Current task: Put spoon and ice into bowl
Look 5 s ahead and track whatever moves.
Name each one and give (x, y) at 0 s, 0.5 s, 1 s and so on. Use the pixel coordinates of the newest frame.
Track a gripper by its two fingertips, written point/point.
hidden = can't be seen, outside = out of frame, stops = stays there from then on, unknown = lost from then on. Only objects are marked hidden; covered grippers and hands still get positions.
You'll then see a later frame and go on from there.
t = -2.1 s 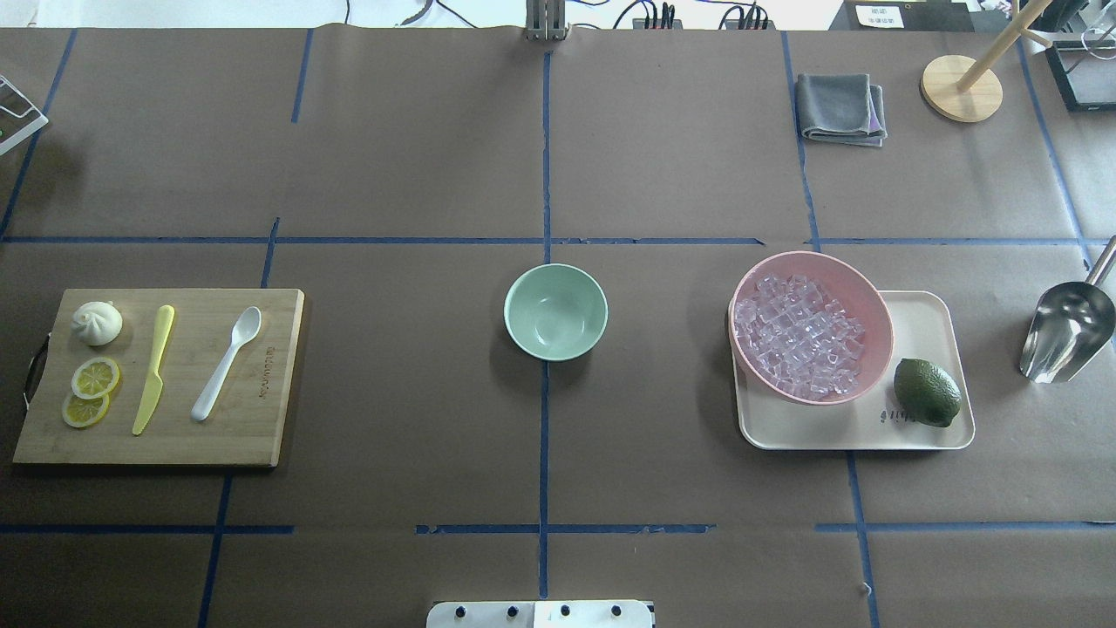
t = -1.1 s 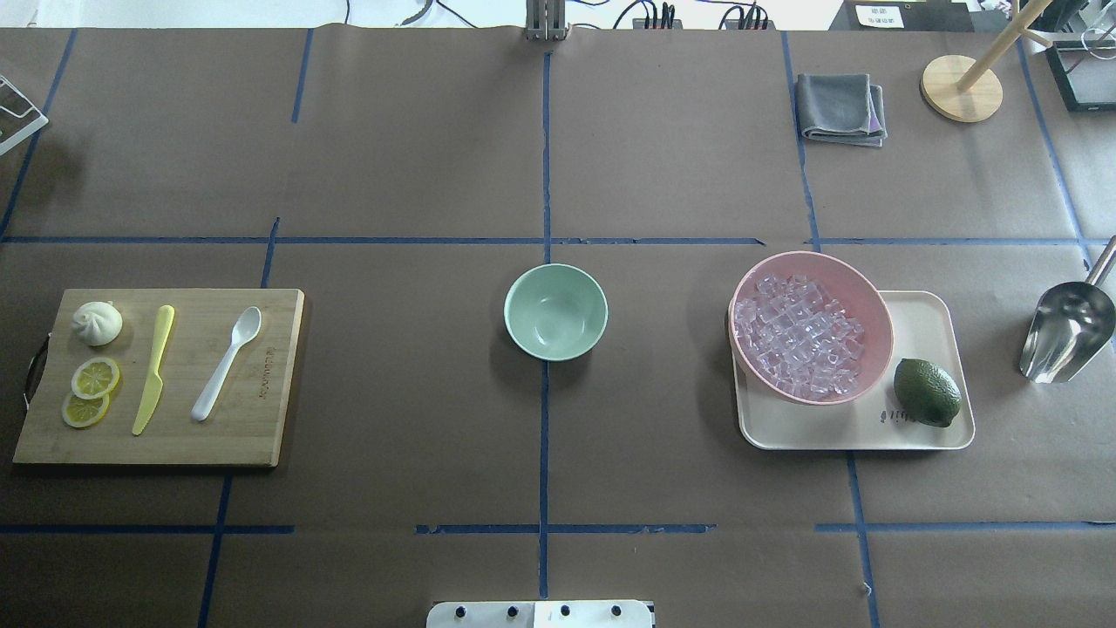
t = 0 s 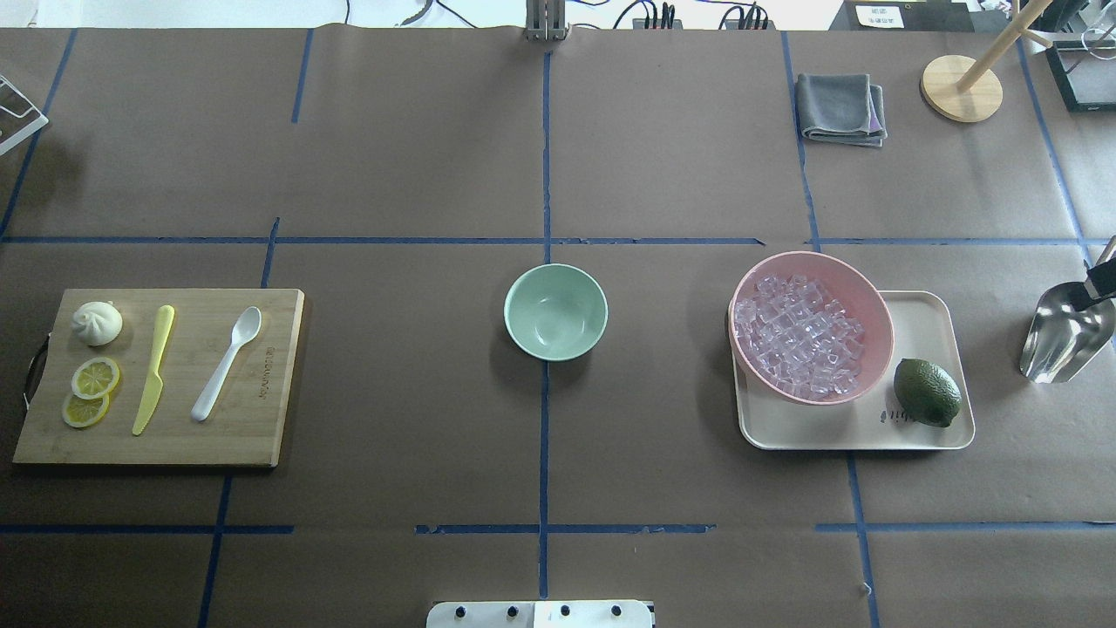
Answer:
white plastic spoon: (227, 361) (227, 361) (227, 361) (227, 361) (227, 361) (227, 361) (225, 361) (234, 364) (309, 341) (432, 335) (522, 336)
robot's left gripper: outside outside (24, 268)/(84, 280) (174, 293)/(226, 317) (212, 323)/(258, 349) (212, 333)/(251, 355) (222, 346)/(244, 359) (236, 357)/(244, 361) (308, 332)/(318, 334) (432, 338)/(443, 339) (532, 324)/(543, 324)
robot's right gripper: (1078, 303)/outside (1043, 300)/(1113, 294) stops

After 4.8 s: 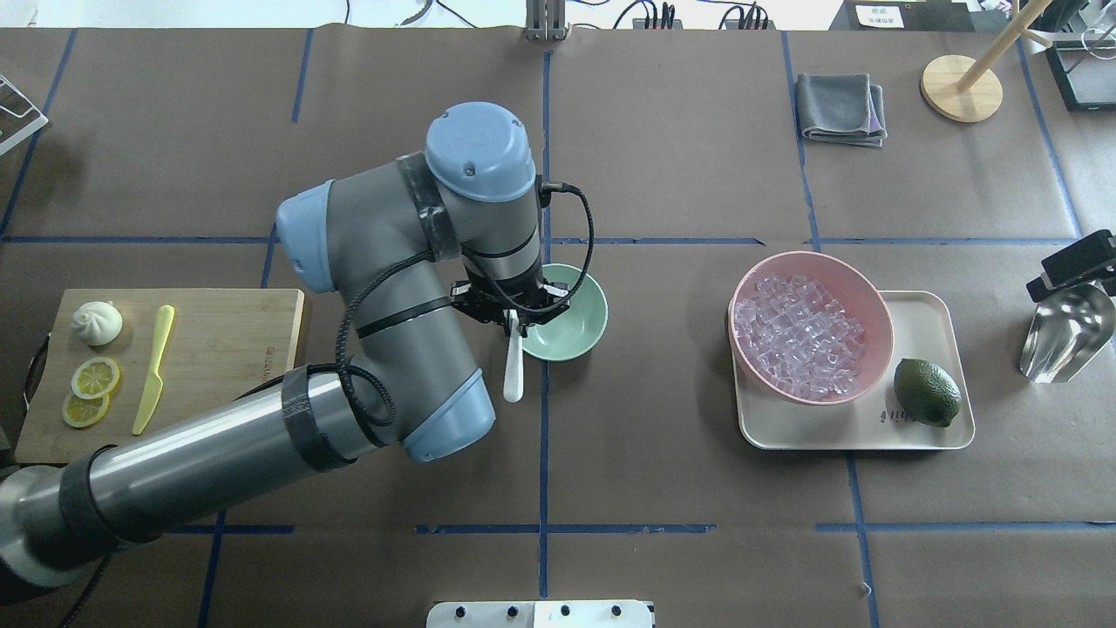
white plastic spoon: (513, 337) (538, 336) (556, 335) stops
clear ice cube: (821, 333) (821, 333) (821, 333) (821, 333) (821, 333) (821, 333) (821, 333) (821, 333) (821, 333) (803, 328) (707, 324)
robot's left gripper: (510, 331)/(520, 331) (550, 322)/(561, 323) (529, 312)/(577, 315) (452, 306)/(522, 308) (314, 300)/(386, 304) (235, 300)/(308, 305) (233, 302)/(306, 307) (234, 301)/(307, 307) (234, 301)/(307, 306) (233, 301)/(307, 306) (203, 287)/(277, 292)
robot's right gripper: (1037, 294)/(1107, 288) (1036, 294)/(1106, 288) (1028, 291)/(1099, 286) (903, 281)/(977, 282) (805, 287)/(879, 286) (772, 294)/(839, 295) (781, 314)/(845, 314) (788, 324)/(847, 325) (808, 333)/(839, 333) (803, 329)/(823, 329) (702, 323)/(722, 325)

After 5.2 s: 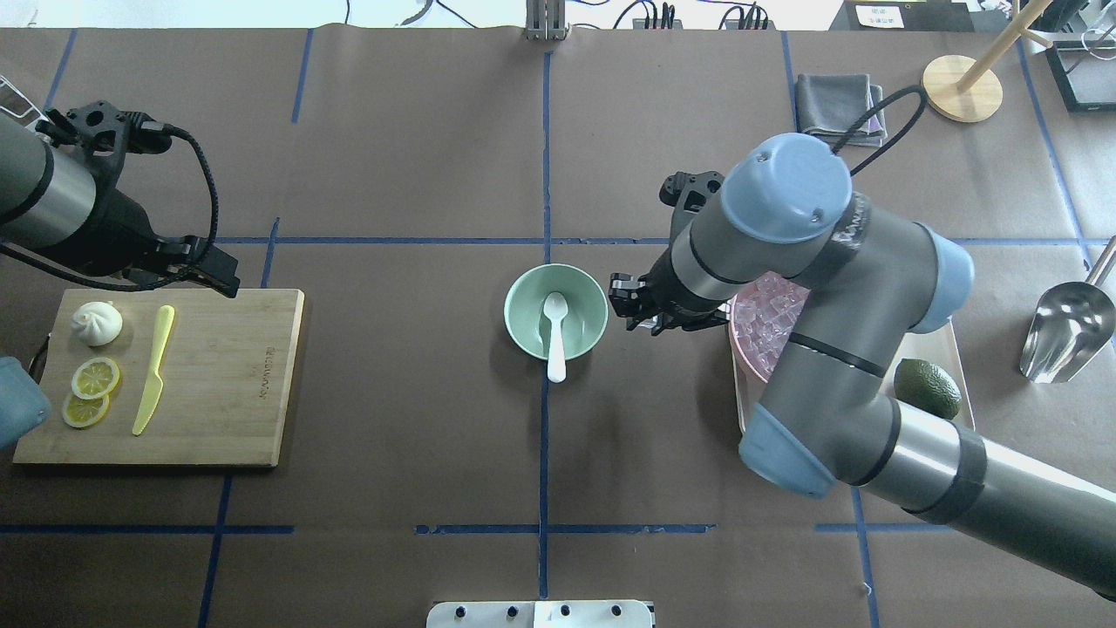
clear ice cube: (643, 324) (557, 317) (542, 318) stops
robot's left gripper: (160, 282)/(234, 289) (128, 280)/(203, 289) (127, 280)/(202, 288) (76, 272)/(151, 285) outside outside outside outside outside stops
robot's right gripper: (631, 322)/(651, 326) (546, 309)/(564, 315) (528, 306)/(573, 321) (587, 279)/(650, 304) (753, 242)/(818, 265) (943, 248)/(1010, 256) outside outside outside outside outside

